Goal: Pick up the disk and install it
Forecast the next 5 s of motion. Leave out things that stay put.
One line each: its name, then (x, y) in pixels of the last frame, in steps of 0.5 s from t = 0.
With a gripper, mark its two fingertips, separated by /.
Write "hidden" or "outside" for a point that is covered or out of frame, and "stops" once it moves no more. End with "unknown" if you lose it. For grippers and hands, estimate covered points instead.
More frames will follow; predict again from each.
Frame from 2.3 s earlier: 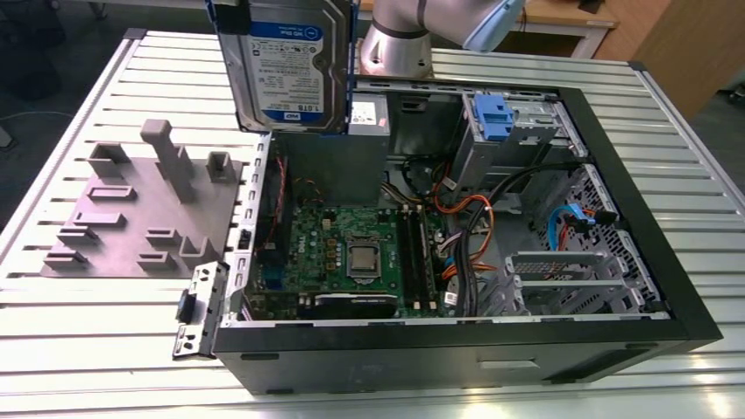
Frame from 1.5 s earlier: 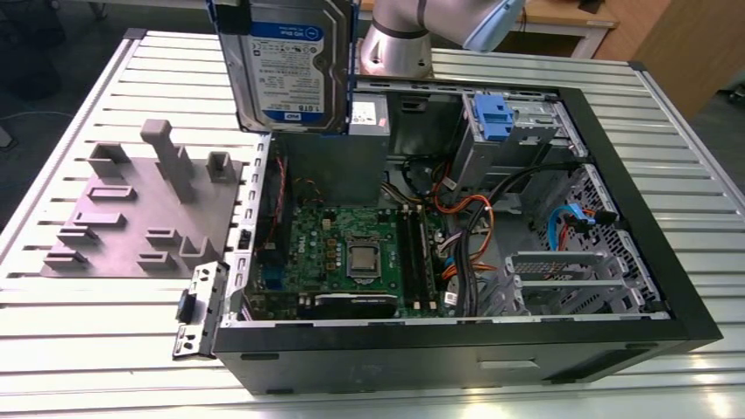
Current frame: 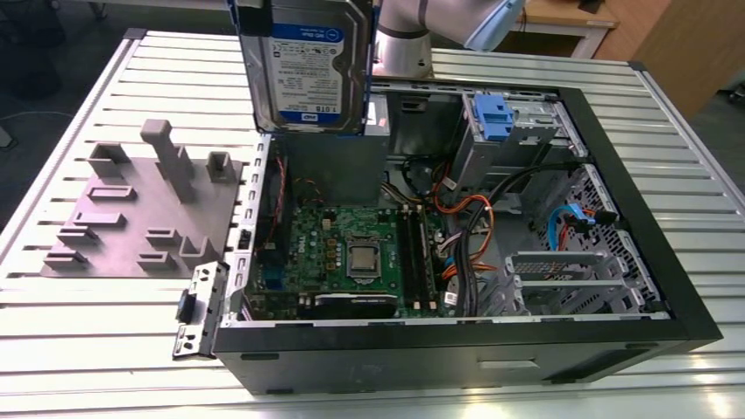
gripper: (266, 13)/(261, 31) (267, 13)/(262, 31) (267, 13)/(262, 31) (267, 13)/(262, 31) (267, 13)/(262, 31) (267, 15)/(261, 33) (267, 15)/(261, 33) (267, 15)/(262, 33) (272, 15)/(267, 33) (277, 16)/(273, 34) (281, 16)/(276, 34)

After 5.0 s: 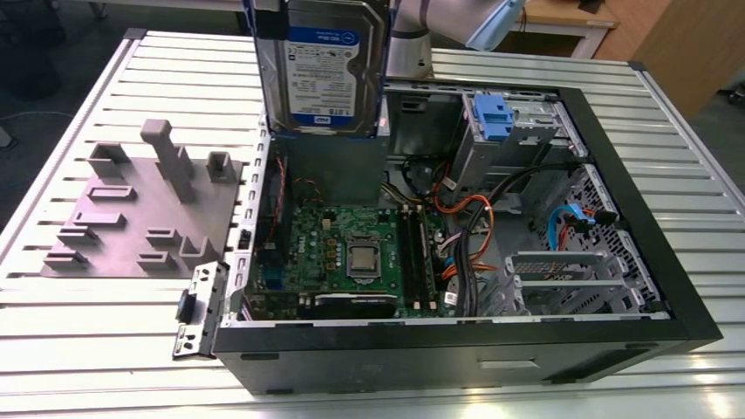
hard disk in blue caddy: (321, 63) (325, 63) (327, 63) (331, 63) (334, 63) (337, 64) (340, 64) (343, 64) stops
gripper: (281, 16)/(276, 34) (283, 16)/(279, 34) (286, 16)/(281, 34) (289, 17)/(285, 35) (292, 17)/(288, 35) (295, 17)/(292, 35) (299, 17)/(295, 35) (302, 17)/(298, 36) stops

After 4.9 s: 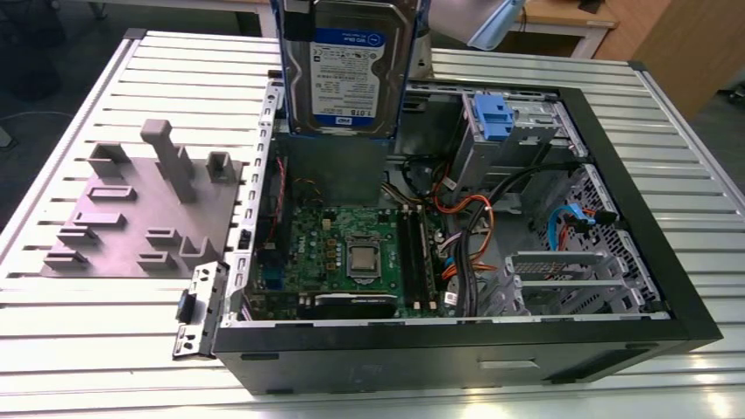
hard disk in blue caddy: (348, 64) (348, 64) (349, 64) (350, 65) (351, 65) (354, 65) (361, 65) (368, 67) (375, 70) (387, 72) (399, 74)
gripper: (306, 18)/(303, 36) (306, 18)/(303, 36) (307, 18)/(303, 36) (307, 18)/(304, 36) (307, 18)/(304, 36) (311, 18)/(309, 36) (319, 19)/(317, 37) (327, 20)/(325, 38) (331, 23)/(330, 41) (346, 25)/(345, 44) (367, 27)/(367, 46)

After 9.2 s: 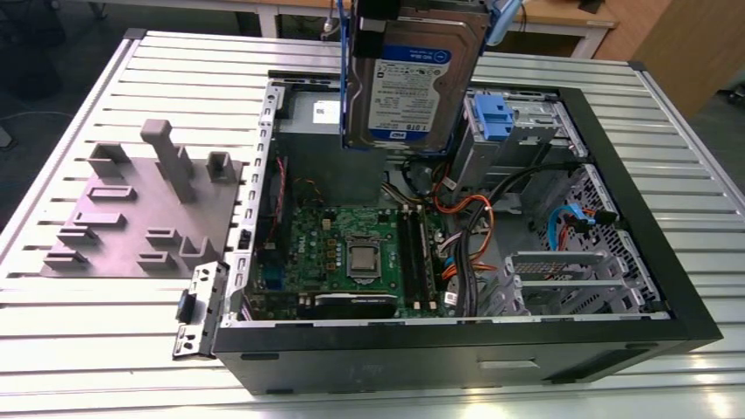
hard disk in blue caddy: (412, 80) (412, 81) (413, 82) (413, 83) (413, 83) (414, 86) (415, 89) (416, 93) (416, 96) stops
gripper: (369, 34)/(369, 53) (369, 35)/(369, 54) (369, 36)/(369, 55) (369, 36)/(369, 56) (369, 37)/(369, 57) (369, 37)/(369, 57) (369, 39)/(370, 58) (370, 45)/(370, 65) (370, 51)/(370, 72) stops

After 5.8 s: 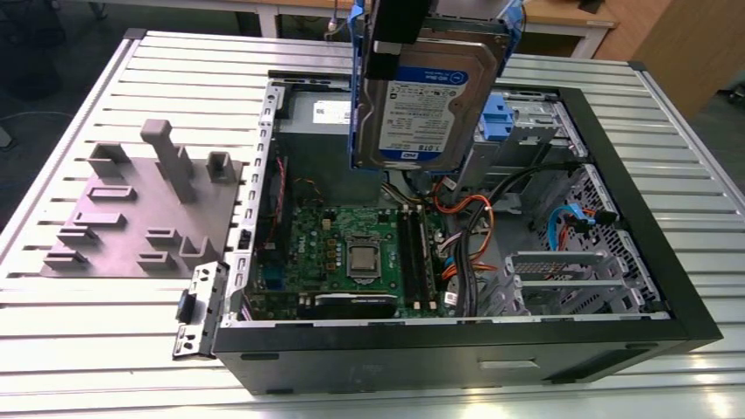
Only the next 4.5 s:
hard disk in blue caddy: (428, 99) (435, 108) (441, 116) (447, 125) (454, 132) (461, 134) (466, 141) (468, 150) (480, 155) (496, 158)
gripper: (379, 52)/(380, 73) (386, 55)/(387, 76) (387, 68)/(389, 91) (389, 80)/(390, 103) (407, 85)/(409, 109) (416, 88)/(419, 111) (417, 93)/(420, 117) (418, 104)/(421, 129) (423, 109)/(427, 134) (445, 112)/(449, 137)

